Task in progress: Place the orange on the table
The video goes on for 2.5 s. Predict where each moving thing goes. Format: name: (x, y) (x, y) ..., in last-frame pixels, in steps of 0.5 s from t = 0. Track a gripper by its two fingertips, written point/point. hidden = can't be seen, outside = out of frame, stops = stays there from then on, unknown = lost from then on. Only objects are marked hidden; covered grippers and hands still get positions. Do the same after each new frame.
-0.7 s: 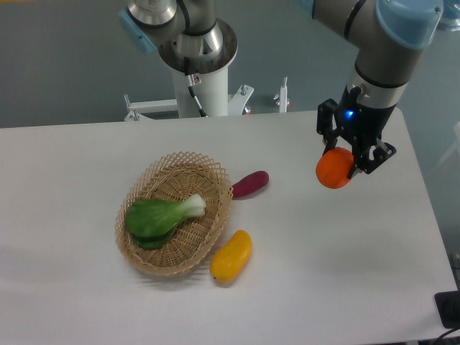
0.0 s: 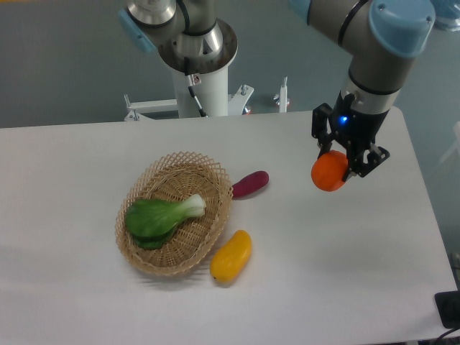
orange: (331, 171) (311, 191) (291, 212) (281, 216) (275, 215) (270, 214)
gripper: (340, 175)/(326, 162) (321, 208)/(306, 198) (299, 222)/(286, 212) (287, 219)/(275, 209) (284, 218)/(272, 207) (296, 224)/(267, 199)

